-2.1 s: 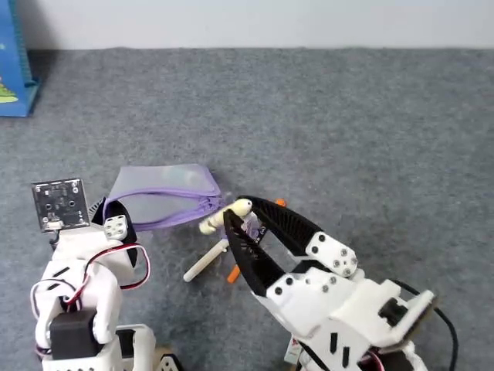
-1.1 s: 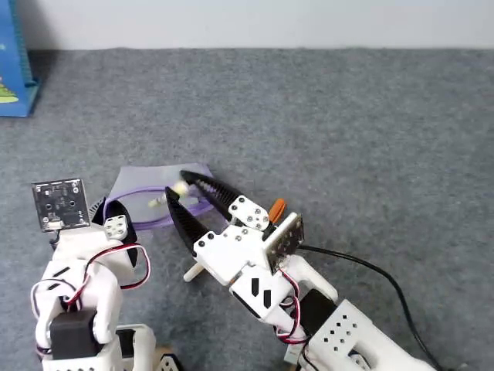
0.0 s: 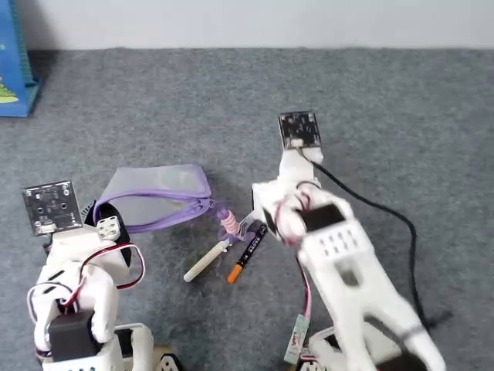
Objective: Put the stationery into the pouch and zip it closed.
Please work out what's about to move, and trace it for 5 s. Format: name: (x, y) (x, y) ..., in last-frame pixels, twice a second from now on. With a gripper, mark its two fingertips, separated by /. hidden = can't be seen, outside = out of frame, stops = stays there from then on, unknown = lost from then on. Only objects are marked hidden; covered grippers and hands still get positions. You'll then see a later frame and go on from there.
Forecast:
translucent pouch with purple zipper: (157, 197) (157, 197) (157, 197) (157, 197) (157, 197) (157, 197) (157, 197) (157, 197) (157, 200) (157, 206) (157, 211)
black and orange marker: (256, 241) (256, 241) (256, 241) (268, 239) (280, 238) (292, 236) (288, 240) (285, 244) (276, 241) (256, 228) (232, 211)
right gripper: (258, 210)/(293, 196) (261, 209)/(292, 202) (273, 206)/(300, 206) (283, 207)/(305, 207) (292, 208)/(311, 209) (302, 209)/(316, 210) (294, 210)/(308, 210) (286, 210)/(301, 209) (277, 207)/(293, 203) (267, 199)/(286, 188) (249, 186)/(271, 168)

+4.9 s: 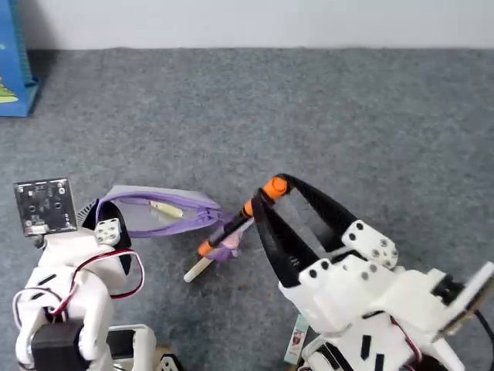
translucent pouch with purple zipper: (157, 211) (157, 211) (158, 210) (152, 210) (140, 210) stops
pale yellow pen: (166, 209) (167, 209) (168, 209) (168, 206) (156, 204) stops
black and orange marker: (241, 218) (199, 182) (167, 196) (161, 206) (149, 207) stops
cream pen with pale blue cap: (222, 245) (222, 245) (222, 245) (222, 245) (222, 245) (222, 246) (222, 246) (227, 240) (233, 231) (222, 212) (186, 176)
left gripper: (98, 199)/(107, 202) (100, 198)/(109, 201) (100, 198)/(110, 201) (93, 200)/(102, 202) (79, 203)/(88, 204) (75, 204)/(85, 205) (75, 205)/(84, 206) (77, 205)/(86, 206) stops
right gripper: (258, 192)/(280, 175) (211, 158)/(232, 141) (174, 175)/(193, 160) (214, 178)/(243, 163) (242, 216)/(274, 207) (242, 226)/(269, 220) (236, 228)/(256, 224) (232, 218)/(250, 213) (229, 204)/(246, 199) (214, 185)/(232, 178) (180, 158)/(202, 148)

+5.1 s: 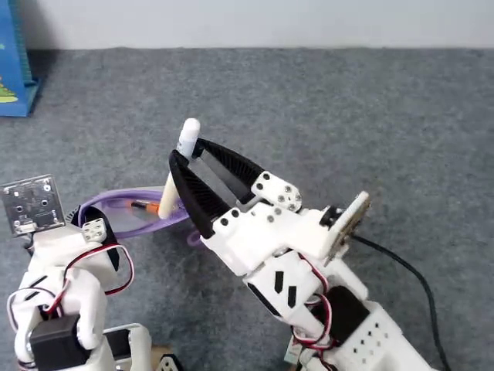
cream pen with pale blue cap: (178, 169) (155, 176) (143, 212) (137, 206) stops
right gripper: (174, 152)/(196, 141) (149, 160)/(168, 149) (153, 193)/(184, 167) (190, 203)/(218, 181) (258, 239)/(288, 230) (277, 285)/(307, 275) (284, 308)/(311, 297) (289, 310)/(315, 300) (296, 290)/(324, 282) (297, 280)/(327, 273) (298, 293)/(325, 286)

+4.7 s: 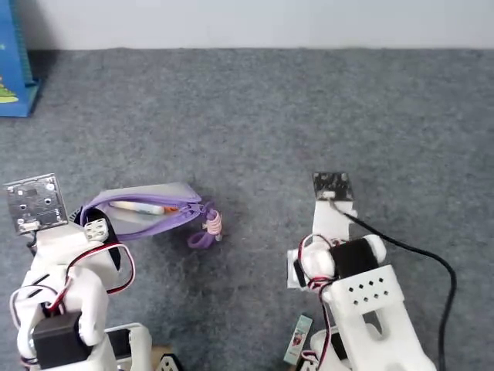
translucent pouch with purple zipper: (144, 210) (144, 210) (143, 210) (143, 209) (143, 209) (141, 209) (140, 209) (141, 210) (149, 219) stops
left gripper: (82, 206)/(91, 208) (82, 206)/(91, 208) (82, 206)/(91, 207) (82, 202)/(91, 204) (82, 202)/(91, 204) (80, 203)/(89, 205) (78, 204)/(87, 206) (80, 206)/(90, 207) (93, 214)/(104, 220) stops
right gripper: (297, 277)/(328, 270) (299, 305)/(323, 296) (294, 313)/(316, 305) (287, 309)/(308, 301) (290, 306)/(310, 298) (295, 307)/(311, 300) (299, 294)/(311, 289) (306, 261)/(316, 258) (316, 236)/(325, 233) (315, 235)/(323, 232) (313, 235)/(320, 231)

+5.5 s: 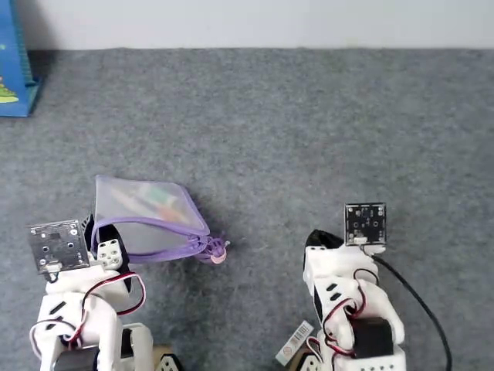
translucent pouch with purple zipper: (147, 220) (144, 219) (140, 216) (136, 208) (133, 205) (134, 209) (134, 213) (131, 220) (115, 221) (105, 221) (105, 220)
pale yellow pen: (163, 204) (160, 202) (157, 198) (154, 189) (153, 186) (154, 190) (154, 194) hidden hidden (116, 211) (116, 210)
black and orange marker: (149, 204) (146, 202) (143, 198) (138, 186) (136, 182) (139, 188) (141, 198) (138, 216) (123, 215) (113, 214) (113, 213)
cream pen with pale blue cap: (132, 205) (129, 203) (127, 199) (123, 188) (121, 183) (124, 189) (126, 197) (122, 214) (105, 218) (95, 220) (95, 218)
teal rectangular eraser: (294, 343) (294, 343) (294, 341) (293, 331) (278, 315) (243, 290) (215, 270) stops
left gripper: (92, 214)/(103, 220) (89, 212)/(101, 220) (84, 211)/(98, 220) (73, 210)/(88, 220) (67, 210)/(83, 220) (70, 209)/(84, 218) (72, 207)/(86, 215) (70, 206)/(81, 208) (53, 213)/(63, 213) (42, 218)/(52, 217) (42, 217)/(52, 217)
right gripper: (311, 234)/(318, 230) (309, 254)/(316, 251) (307, 270)/(315, 267) (307, 270)/(315, 267) (307, 270)/(315, 267) (307, 270)/(315, 267) (307, 270)/(315, 267) (305, 269)/(313, 267) (297, 268)/(304, 264) (289, 260)/(296, 255) (267, 263)/(274, 257)

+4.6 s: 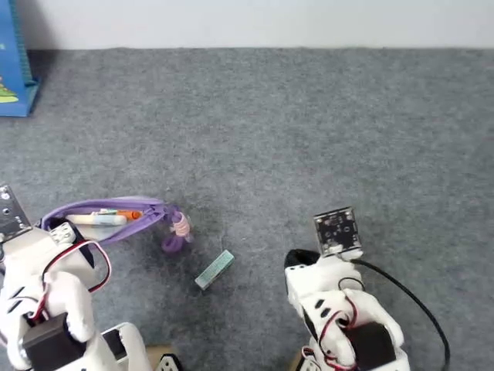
translucent pouch with purple zipper: (105, 220) (105, 220) (105, 220) (105, 219) (105, 219) (105, 219) (111, 217) (137, 212) stops
black and orange marker: (113, 214) (113, 213) (113, 213) (113, 213) (113, 213) (113, 213) (119, 212) (144, 209) (149, 212) stops
cream pen with pale blue cap: (95, 220) (95, 218) (95, 218) (95, 218) (95, 217) (95, 217) (101, 215) (126, 207) (132, 209) (131, 209) (125, 208)
teal rectangular eraser: (215, 270) (215, 270) (215, 270) (218, 271) (222, 273) (237, 267) (264, 253) (264, 236) (219, 206) (165, 206) (155, 203)
left gripper: (42, 219)/(52, 218) (42, 217)/(52, 216) (42, 217)/(52, 216) (42, 217)/(52, 216) (42, 217)/(52, 216) (42, 217)/(52, 217) (50, 215)/(60, 215) (79, 204)/(90, 206) stops
right gripper: (287, 257)/(294, 250) (262, 265)/(269, 259) (230, 271)/(249, 257) (225, 270)/(243, 261) (220, 269)/(237, 264) (229, 261)/(246, 259) (255, 244)/(272, 240) (251, 226)/(269, 217) (203, 203)/(219, 188) (151, 208)/(165, 187) (140, 204)/(160, 178)

